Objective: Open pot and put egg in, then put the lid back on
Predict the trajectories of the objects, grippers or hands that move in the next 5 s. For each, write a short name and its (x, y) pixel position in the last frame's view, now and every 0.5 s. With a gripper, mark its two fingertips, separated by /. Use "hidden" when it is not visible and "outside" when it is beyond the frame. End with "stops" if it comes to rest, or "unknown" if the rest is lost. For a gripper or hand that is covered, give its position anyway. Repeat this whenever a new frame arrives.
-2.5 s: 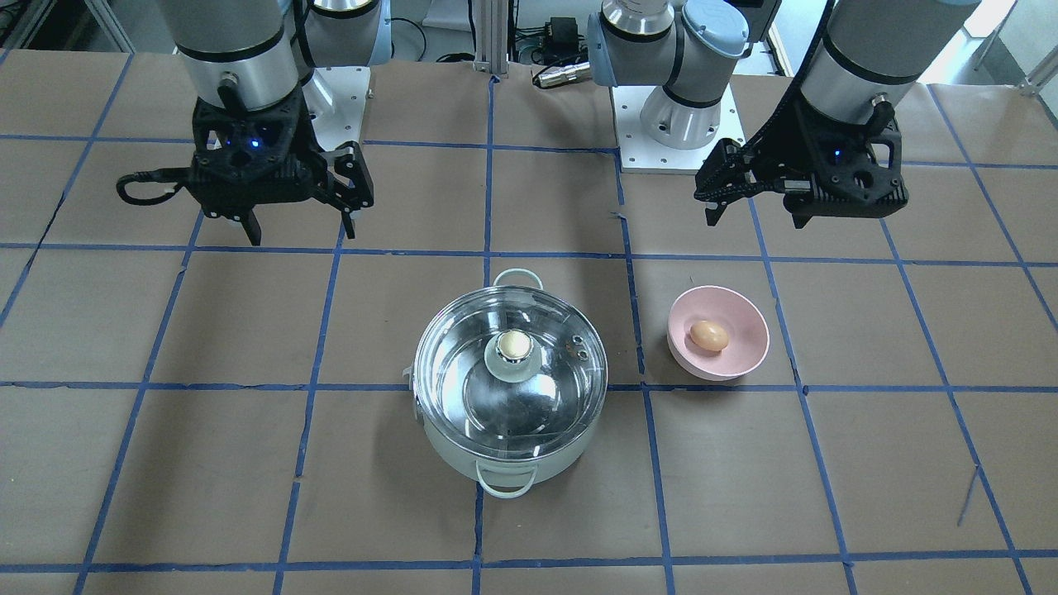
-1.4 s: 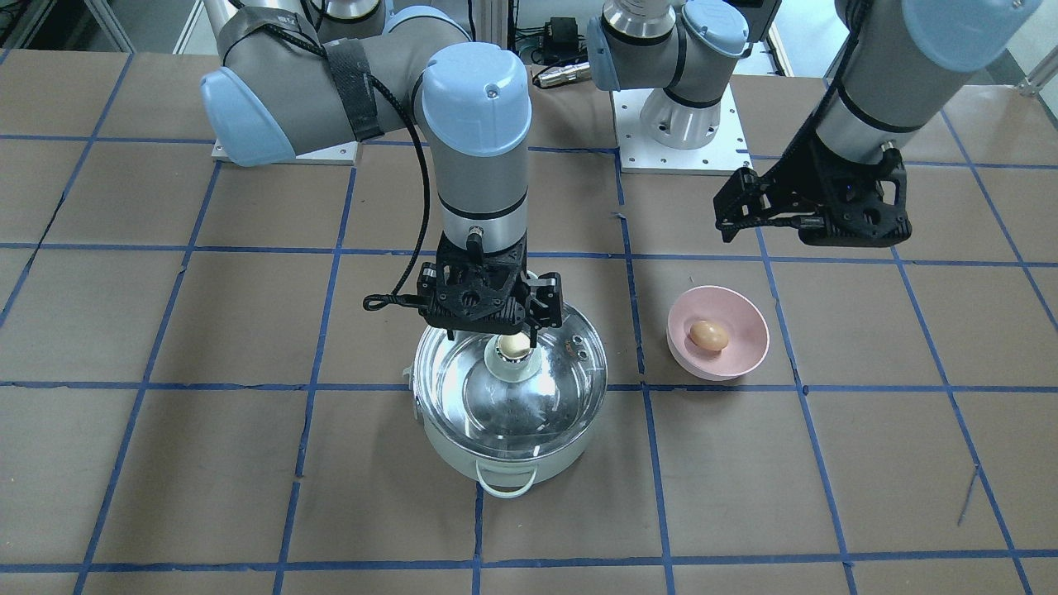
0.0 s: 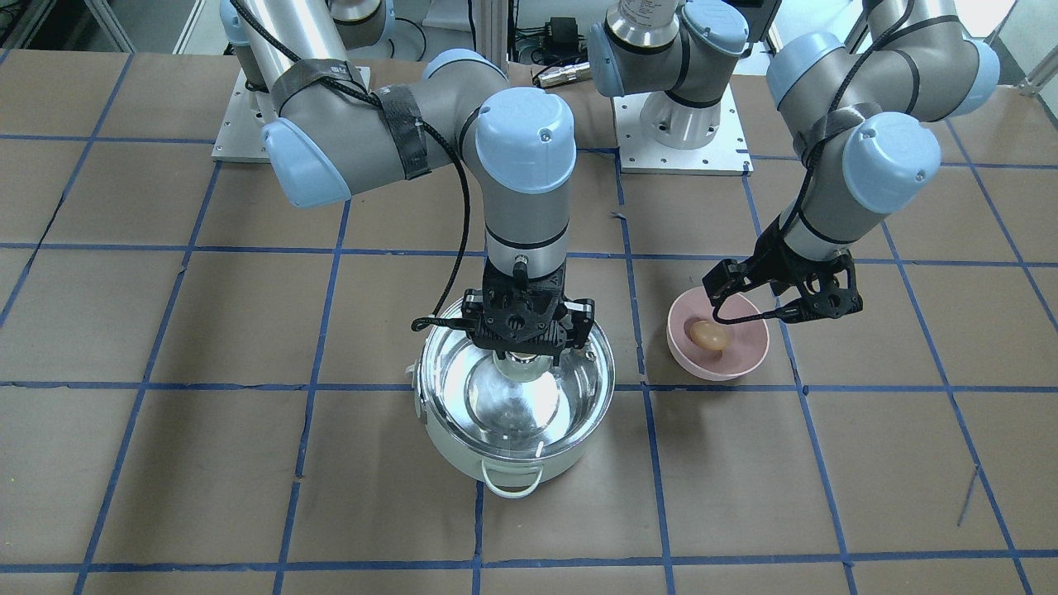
glass pot lid: (511, 370) (461, 343) (412, 316) (357, 283) (300, 247) (288, 237) (290, 237) stops
robot's left gripper: (769, 290)/(713, 299) (759, 294)/(711, 320) (746, 307)/(708, 341) (731, 315)/(701, 352) (725, 311)/(698, 350) (721, 312)/(697, 352) (712, 314)/(691, 355) (713, 316)/(692, 356) (709, 326)/(693, 357) (707, 334)/(696, 354) (717, 343)/(706, 364)
robot's right gripper: (554, 361)/(496, 355) (540, 349)/(500, 345) (466, 309)/(422, 304) (326, 240)/(278, 234) (299, 219)/(251, 212) (300, 213)/(253, 206) (302, 215)/(255, 208) stops

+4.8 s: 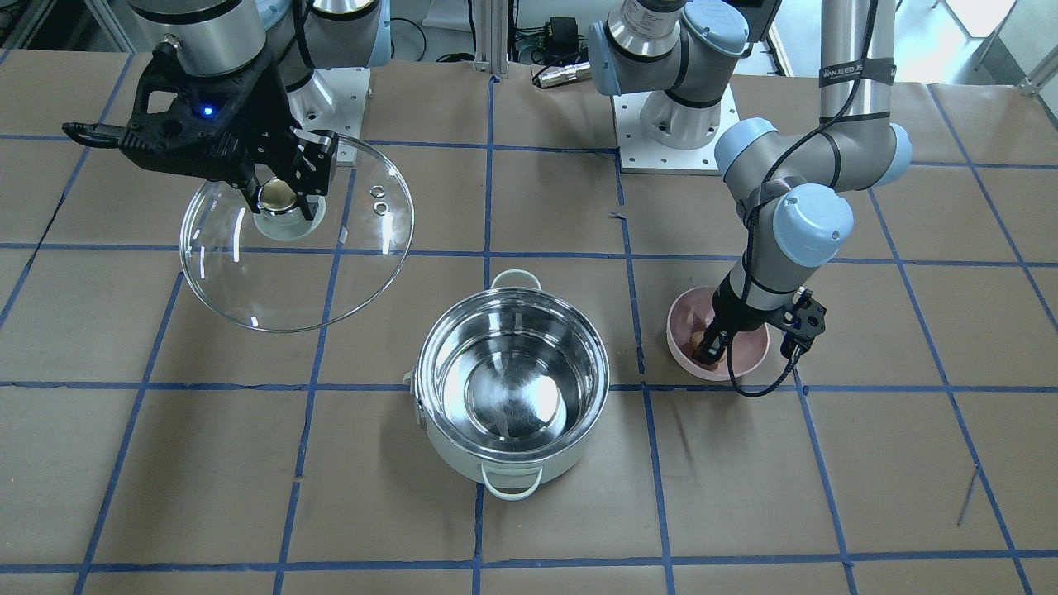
glass pot lid: (298, 233) (297, 234) (296, 235) (296, 236) (297, 239) (315, 251) (351, 272) (387, 292) (445, 319) (505, 347) (513, 356)
brown egg: (704, 337) (675, 349) (646, 361) (617, 372) (582, 368) (559, 361) (548, 353) (536, 344) (536, 344) (536, 344) hidden
robot's left gripper: (710, 337)/(699, 358) (728, 352)/(715, 374) (680, 361)/(660, 381) (626, 361)/(601, 379) (588, 360)/(561, 376) (573, 357)/(546, 372) (589, 361)/(550, 381) (664, 324)/(620, 346) (763, 220)/(711, 234) (781, 197)/(712, 201) (783, 189)/(706, 190)
robot's right gripper: (309, 214)/(263, 207) (311, 214)/(265, 208) (309, 215)/(263, 209) (307, 216)/(262, 210) (309, 219)/(263, 213) (310, 223)/(264, 217) (308, 221)/(262, 215) (377, 265)/(334, 261) (485, 314)/(445, 310) (519, 330)/(480, 324) (527, 342)/(488, 336)

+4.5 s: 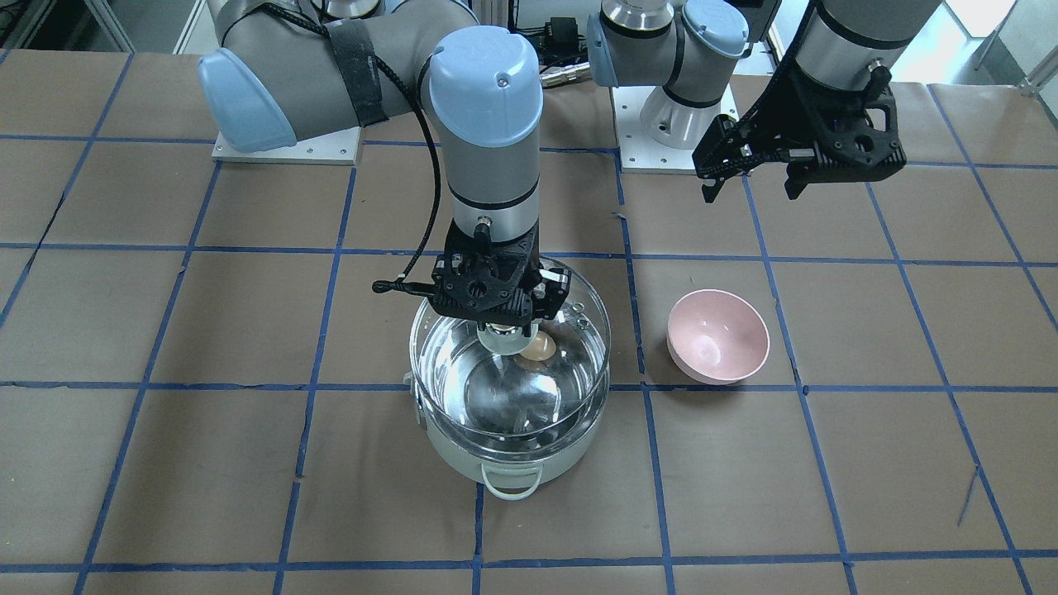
glass pot lid: (509, 349) (513, 356) (518, 364) (515, 369) stops
robot's right gripper: (521, 331)/(481, 325) (527, 342)/(488, 337) (531, 351)/(492, 346) (528, 358)/(489, 352) (527, 358)/(479, 350) (528, 352)/(476, 345) (530, 352)/(479, 345) (540, 351)/(489, 345) (551, 344)/(500, 339) (547, 338)/(493, 334) (421, 293)/(359, 286)

